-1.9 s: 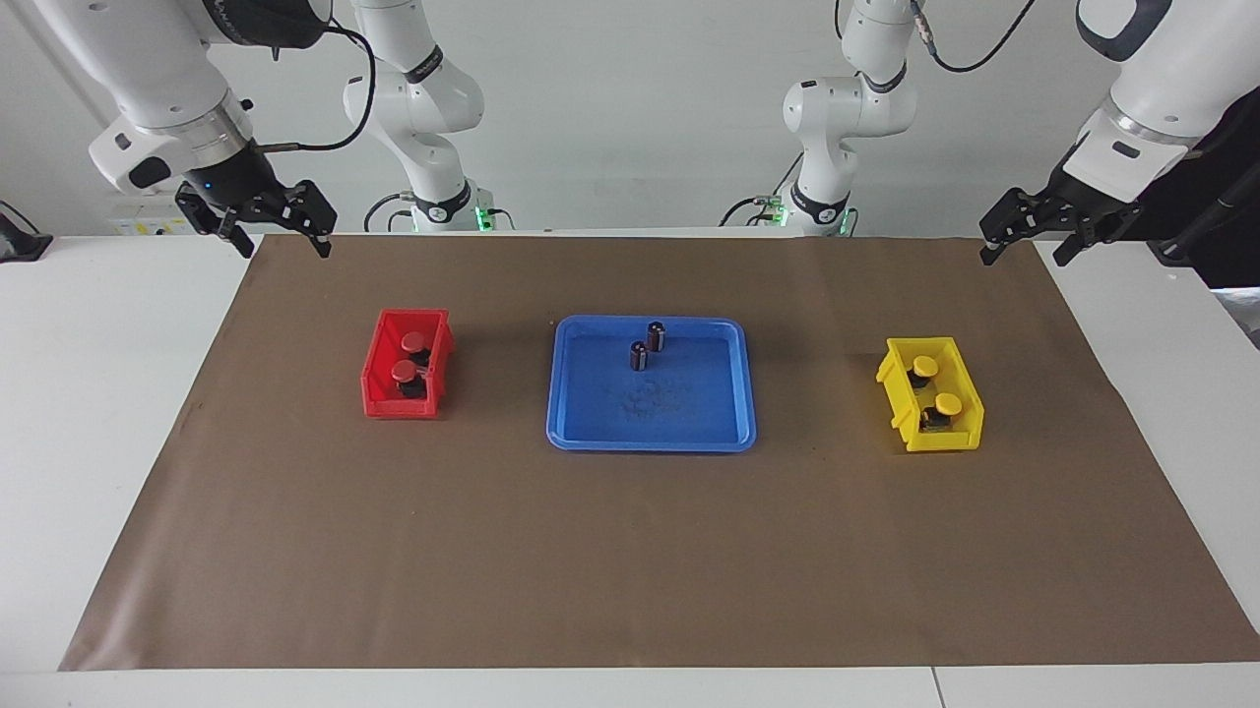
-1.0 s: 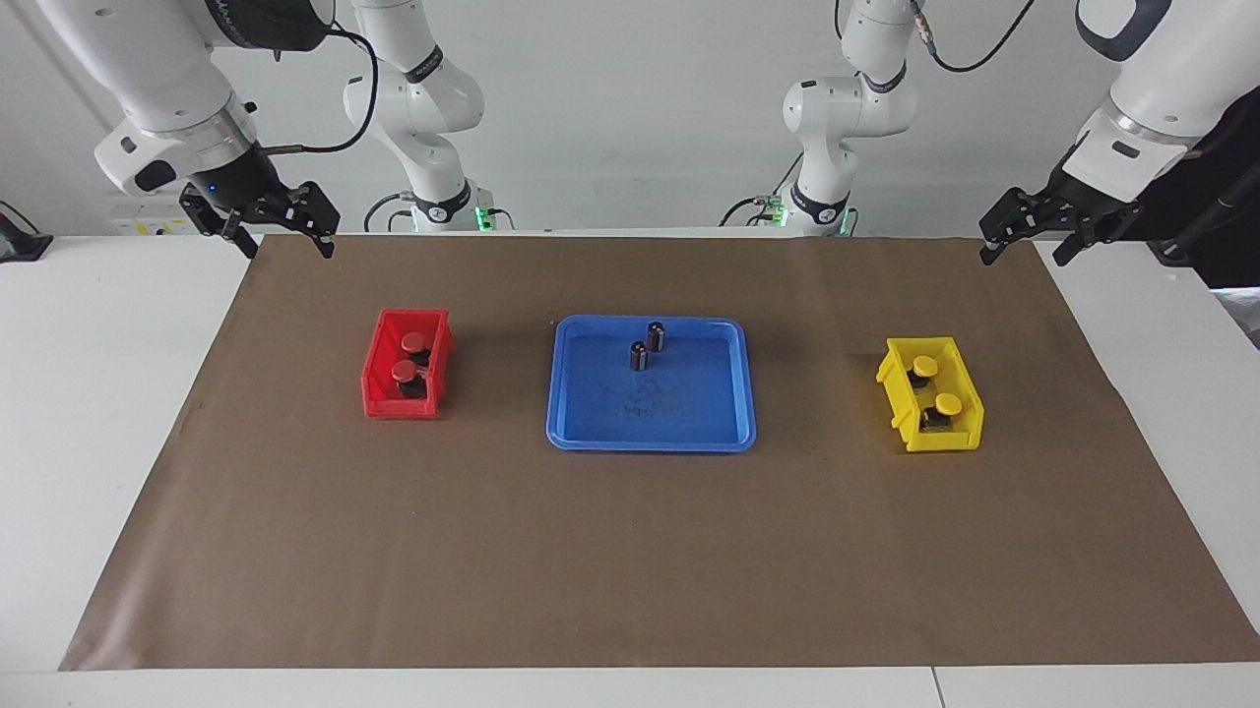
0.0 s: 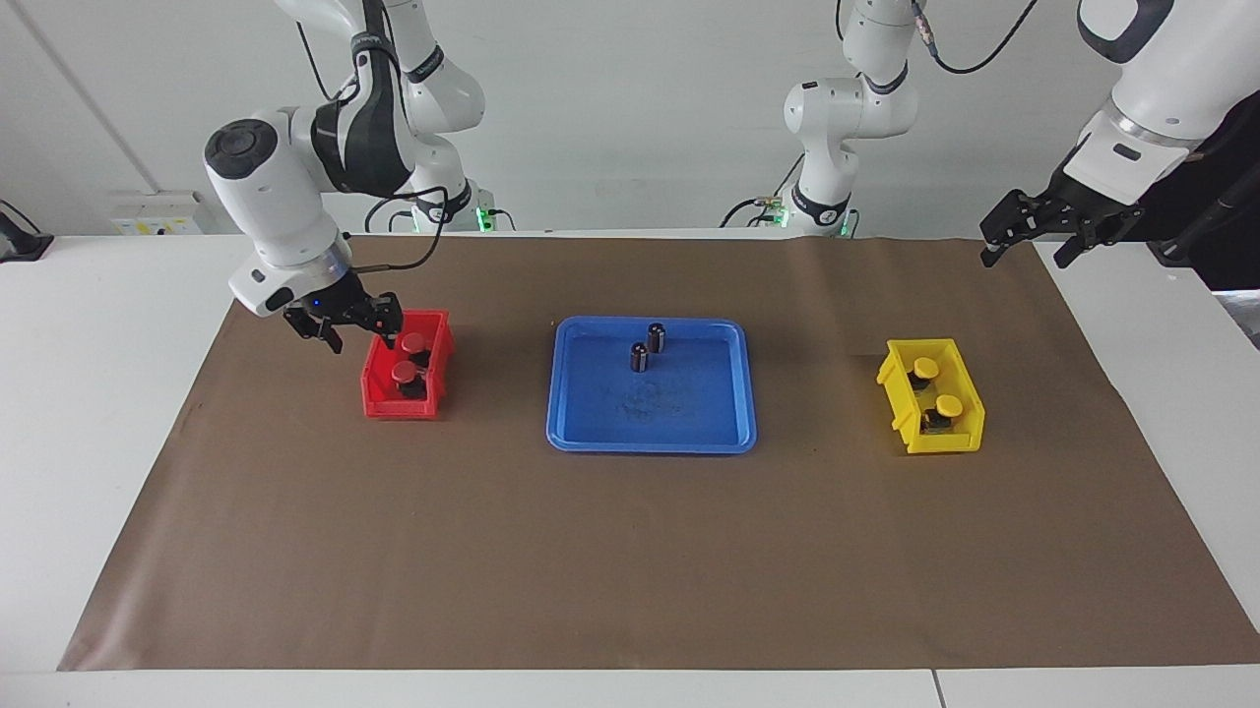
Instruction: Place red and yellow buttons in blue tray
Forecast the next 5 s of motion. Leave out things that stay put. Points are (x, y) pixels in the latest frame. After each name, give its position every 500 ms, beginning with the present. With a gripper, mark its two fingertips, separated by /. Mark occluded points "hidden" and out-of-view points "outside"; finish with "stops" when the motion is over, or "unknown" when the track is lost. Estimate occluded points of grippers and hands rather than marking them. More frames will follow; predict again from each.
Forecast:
red push button: (407, 380) (407, 380) (407, 380) (407, 380) (407, 380) (407, 380) (403, 376) (423, 367) (553, 372) (620, 380) (633, 385)
robot's left gripper: (991, 260)/(1059, 261) (990, 260)/(1058, 261) (989, 260)/(1058, 261) (990, 260)/(1058, 261) (990, 260)/(1058, 261) (963, 260)/(1033, 264) (962, 271)/(1031, 272) (928, 287)/(995, 285) (934, 331)/(996, 329) (944, 404)/(991, 401) (935, 410)/(977, 407)
robot's right gripper: (341, 351)/(390, 348) (360, 372)/(404, 370) (374, 380)/(417, 377) (377, 380)/(418, 377) (381, 379)/(418, 376) (390, 380)/(414, 378) (381, 368)/(406, 366) (391, 366)/(420, 363) (550, 368)/(576, 368) (612, 378)/(636, 379) (624, 383)/(647, 384)

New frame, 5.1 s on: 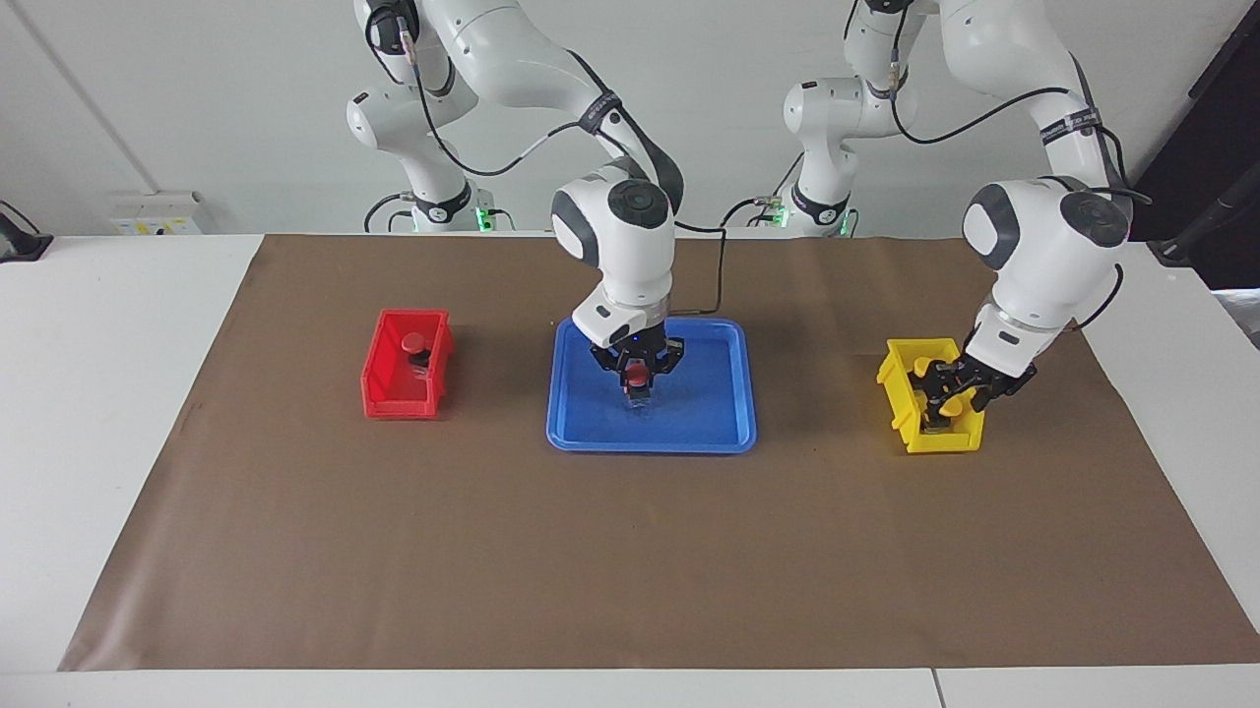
red push button: (417, 352) (417, 352) (417, 352) (417, 352) (417, 352) (417, 352) (417, 352) (417, 352) (417, 352) (410, 340) (532, 361)
yellow push button: (941, 411) (941, 411) (941, 411) (941, 411) (933, 383) (767, 383) (689, 396) stops
robot's left gripper: (936, 411)/(976, 409) (943, 413)/(980, 409) (933, 414)/(969, 410) (934, 416)/(956, 413) (955, 377)/(979, 374) (733, 388)/(756, 385) (675, 396)/(698, 393) (666, 403)/(695, 399) (674, 404)/(711, 397) (794, 388)/(851, 385) (895, 393)/(954, 398)
robot's right gripper: (624, 384)/(648, 385) (609, 388)/(649, 391) (444, 363)/(489, 365) (384, 337)/(424, 336) (385, 337)/(423, 336) (387, 345)/(424, 344) (391, 349)/(427, 349) (394, 349)/(429, 348) (400, 353)/(423, 352) (388, 335)/(413, 334) (519, 358)/(545, 357)

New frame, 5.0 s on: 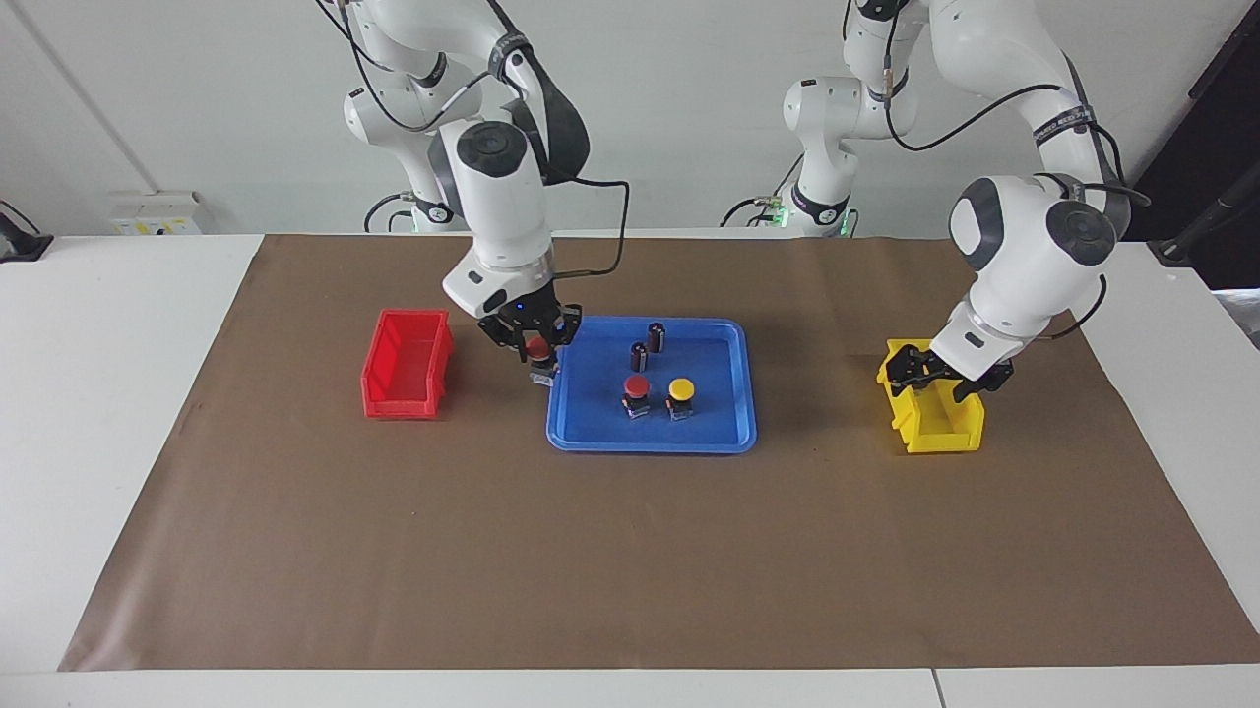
red push button: (539, 362) (576, 391) (581, 402) stops
yellow push button: hidden hidden (921, 374) (921, 374) (921, 374) (921, 374) (923, 374) (924, 371) (886, 341) (749, 366) (728, 381)
robot's left gripper: (898, 393)/(957, 398) (922, 382)/(977, 388) (938, 363)/(980, 366) (917, 370)/(954, 371) (920, 371)/(951, 371) (915, 369)/(946, 370) (911, 371)/(942, 372) (925, 369)/(948, 369) (893, 330)/(919, 329) (741, 361)/(766, 359) (715, 377)/(738, 374)
robot's right gripper: (526, 359)/(551, 359) (566, 391)/(589, 391) (564, 400)/(591, 400) (464, 372)/(527, 381) (298, 285)/(367, 297) (249, 273)/(318, 281) (215, 261)/(284, 270) (211, 261)/(281, 269) (206, 260)/(274, 269) (206, 260)/(275, 269) (217, 263)/(287, 269)

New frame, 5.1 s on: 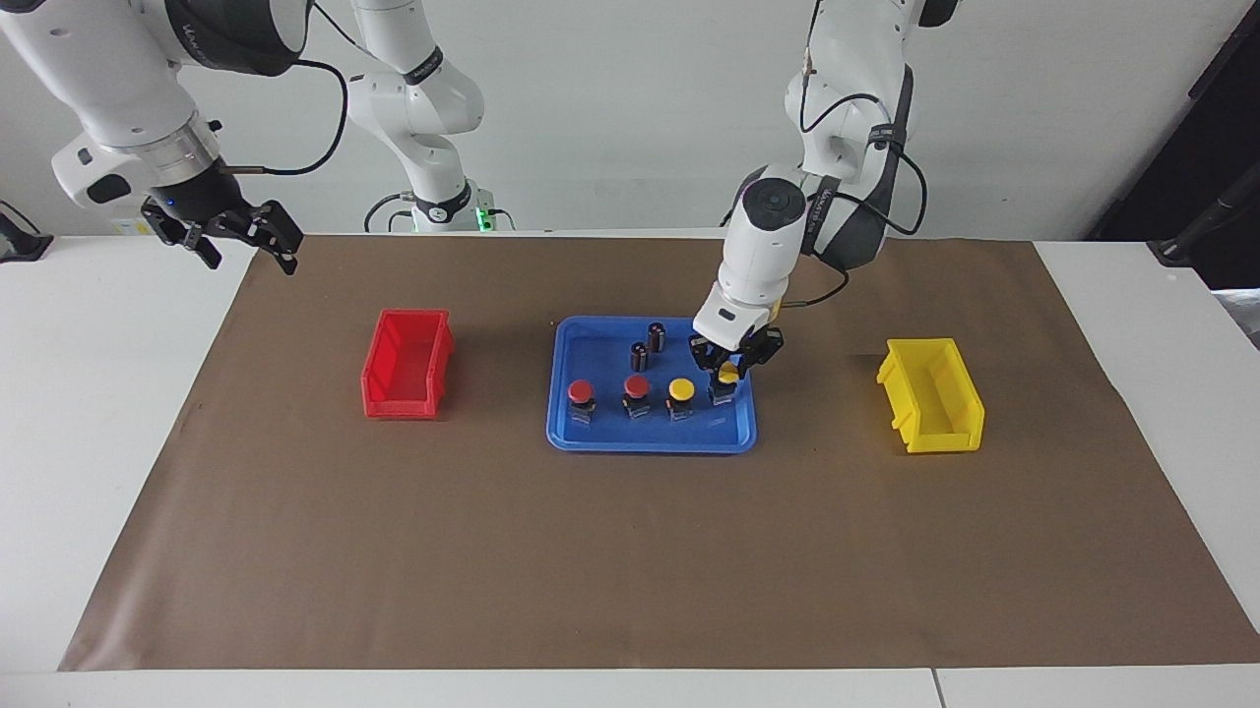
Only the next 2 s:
robot's left gripper: (714, 379)/(738, 376) (709, 381)/(732, 379) (701, 382)/(746, 377) (733, 356)/(788, 351) (826, 320)/(890, 322)

